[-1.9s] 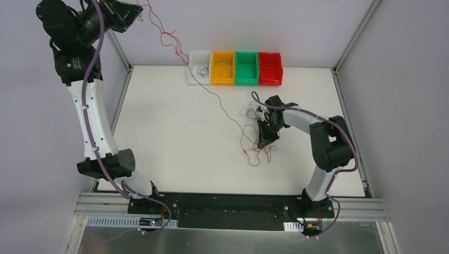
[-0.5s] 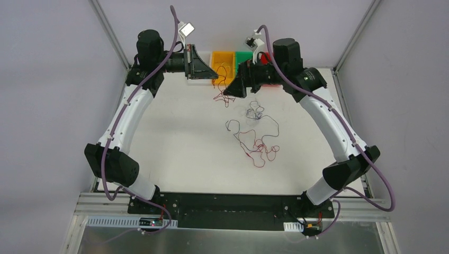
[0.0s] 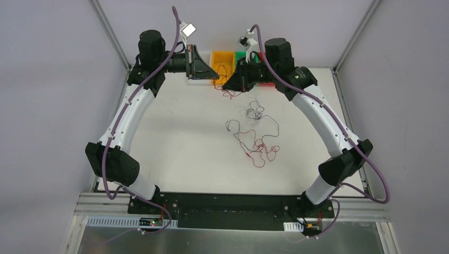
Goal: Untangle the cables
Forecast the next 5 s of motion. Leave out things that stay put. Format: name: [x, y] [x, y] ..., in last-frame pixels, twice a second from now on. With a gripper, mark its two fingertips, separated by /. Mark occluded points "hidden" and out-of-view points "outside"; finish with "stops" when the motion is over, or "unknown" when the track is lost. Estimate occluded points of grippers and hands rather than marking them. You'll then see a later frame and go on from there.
red cable: [226, 85] [252, 61] [275, 58] [273, 63] [271, 68] [270, 69] [270, 69] [270, 69] hidden [270, 69] [270, 69]
long red cable: [259, 148] [259, 148] [259, 148] [259, 148] [259, 148] [258, 148] [256, 145] [251, 137] [248, 122] [252, 71] [256, 51]
long dark cable: [253, 132] [253, 132] [253, 132] [253, 132] [253, 132] [253, 132] [249, 130] [247, 131] [248, 128] [244, 127] [248, 121]
robot's left gripper: [220, 74]/[220, 74] [199, 60]/[207, 57] [187, 62]/[199, 60] [186, 72]/[199, 71] [224, 113]/[231, 123] [226, 121]/[233, 131] [208, 121]/[219, 128] [220, 101]/[229, 117] [241, 106]/[248, 119] [236, 131]/[237, 132] [213, 129]/[214, 130]
robot's right gripper: [223, 87]/[223, 87] [248, 67]/[248, 67] [273, 59]/[273, 59] [266, 54]/[276, 58] [275, 95]/[285, 96] [271, 155]/[285, 153] [272, 147]/[272, 147] [257, 110]/[257, 110] [249, 83]/[249, 83] [254, 40]/[254, 40] [266, 20]/[266, 20]

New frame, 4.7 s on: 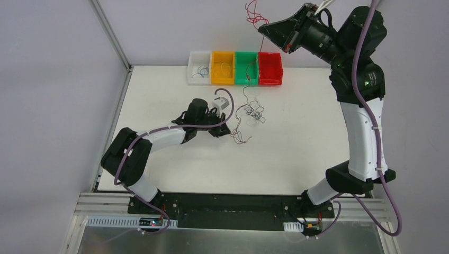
long red cable: [254, 53] [257, 51] [254, 53] [279, 45] [306, 46] [325, 51] [344, 59] [344, 64] [348, 64] [352, 67] [324, 85]
long dark cable: [242, 127] [251, 118] [241, 123] [232, 121] [214, 123] [207, 121] [193, 125] [186, 120] [179, 119] [176, 122] [184, 120]
bundle of thin blue and white cables: [254, 112] [256, 112] [253, 111] [253, 111] [253, 112] [251, 116] [249, 121] [252, 122] stops
robot's left gripper: [230, 130]/[230, 131] [213, 122]/[219, 129] [237, 116]/[240, 126] [244, 123]/[244, 124] [187, 135]/[188, 136] [168, 137]/[169, 138] [149, 136]/[149, 136] [131, 134]/[131, 134] [116, 136]/[117, 136] [109, 142]/[110, 142] [137, 82]/[138, 83]
robot's right gripper: [260, 28]/[260, 28] [263, 22]/[263, 22] [260, 22]/[260, 22] [279, 11]/[279, 11] outside outside outside outside outside outside [342, 47]/[342, 47]

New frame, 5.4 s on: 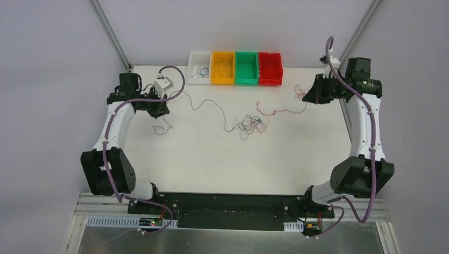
long red cable: [286, 108] [298, 135] [298, 139] [298, 139] [298, 139] [298, 139] [301, 138] [304, 135] [303, 134] [300, 131] [298, 128]
long dark cable: [196, 114] [203, 127] [203, 126] [203, 126] [204, 127] [205, 127] [200, 131] [212, 131] [221, 131] [216, 132] [211, 133]
bundle of thin blue and white cables: [249, 125] [249, 125] [249, 125] [249, 125] [249, 125] [249, 126] [239, 124] [224, 123] [215, 123] hidden hidden
robot's left gripper: [169, 110]/[169, 111] [180, 116]/[186, 123] [207, 116]/[213, 119] [213, 113]/[220, 113] [227, 122]/[238, 122] [247, 121]/[256, 121] [218, 119]/[218, 119] [187, 119]/[188, 119] [202, 111]/[211, 113] [244, 117]/[242, 134] [258, 128]/[258, 128]
robot's right gripper: [304, 99]/[304, 99] [296, 127]/[308, 123] [272, 139]/[277, 132] [267, 137]/[268, 130] [264, 136]/[264, 136] [264, 135]/[264, 135] [287, 131]/[287, 131] [304, 126]/[304, 126] [285, 123]/[285, 123] [282, 120]/[282, 120] [282, 110]/[282, 110]

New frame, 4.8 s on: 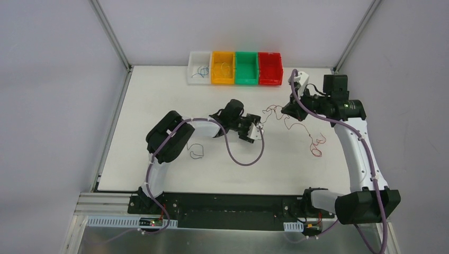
long red cable: [298, 129] [297, 126] [294, 123] [291, 127] [291, 136] [289, 136] [287, 128] [286, 125] [286, 125] [285, 126] [285, 104]
long dark cable: [213, 133] [205, 133] [200, 133] stops
robot's left gripper: [260, 123]/[257, 136] [213, 119]/[213, 120] [216, 126]/[216, 127] [216, 124]/[216, 126] [216, 121]/[217, 123] stops
robot's right gripper: [281, 111]/[281, 111] [296, 96]/[296, 96] [274, 72]/[274, 72] [288, 112]/[288, 112] [281, 131]/[291, 126] [285, 150]/[291, 136] [283, 138]/[288, 128] [280, 130]/[290, 120] [280, 131]/[291, 120] [283, 126]/[283, 126] [288, 106]/[288, 106]

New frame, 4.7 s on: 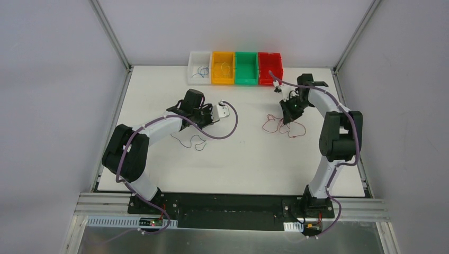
long red cable: [284, 126] [287, 84] [285, 51] [277, 51] [271, 63] [270, 64] [269, 64] [270, 67] stops
robot's left gripper: [213, 121]/[214, 123] [212, 113]/[216, 126] [211, 100]/[222, 117] [209, 101]/[221, 116] [208, 100]/[220, 115] [209, 99]/[221, 113] [209, 97]/[222, 111] [210, 98]/[223, 112] [210, 95]/[223, 109] [201, 92]/[215, 104] [166, 119]/[181, 120]
robot's right gripper: [284, 123]/[284, 123] [289, 77]/[289, 77] [288, 39]/[288, 39] [277, 44]/[277, 44] [267, 61]/[267, 61] [260, 59]/[260, 59] [266, 47]/[266, 47] [277, 60]/[277, 60] [264, 70]/[267, 70] [266, 66]/[279, 65] [241, 103]/[251, 98]

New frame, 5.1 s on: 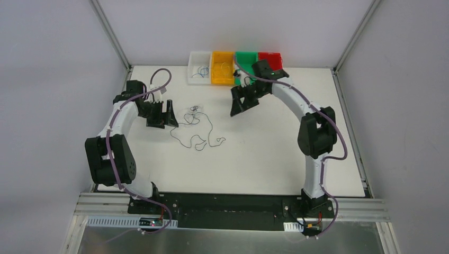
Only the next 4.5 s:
long dark cable: [197, 134] [200, 134] [209, 134] [217, 132] [224, 126] [231, 119] [234, 113] [239, 102] [245, 98] [238, 86]
bundle of thin blue and white cables: [192, 114] [193, 115] [197, 118] [207, 129] [211, 133] [214, 137] stops
robot's left gripper: [165, 126]/[178, 125] [167, 136]/[178, 132] [176, 137]/[176, 136] [176, 131]/[176, 131] [198, 110]/[199, 110] [221, 92]/[222, 92] [231, 75]/[231, 75] [217, 61]/[217, 61] [215, 89]/[215, 89] [235, 88]/[236, 88]
robot's right gripper: [232, 115]/[241, 111] [215, 142]/[223, 136] [261, 144]/[261, 144] [295, 140]/[295, 140] [293, 129]/[302, 128] [256, 95]/[266, 87] [222, 96]/[232, 86] [232, 95]/[232, 95] [232, 76]/[232, 76] [228, 61]/[228, 61]

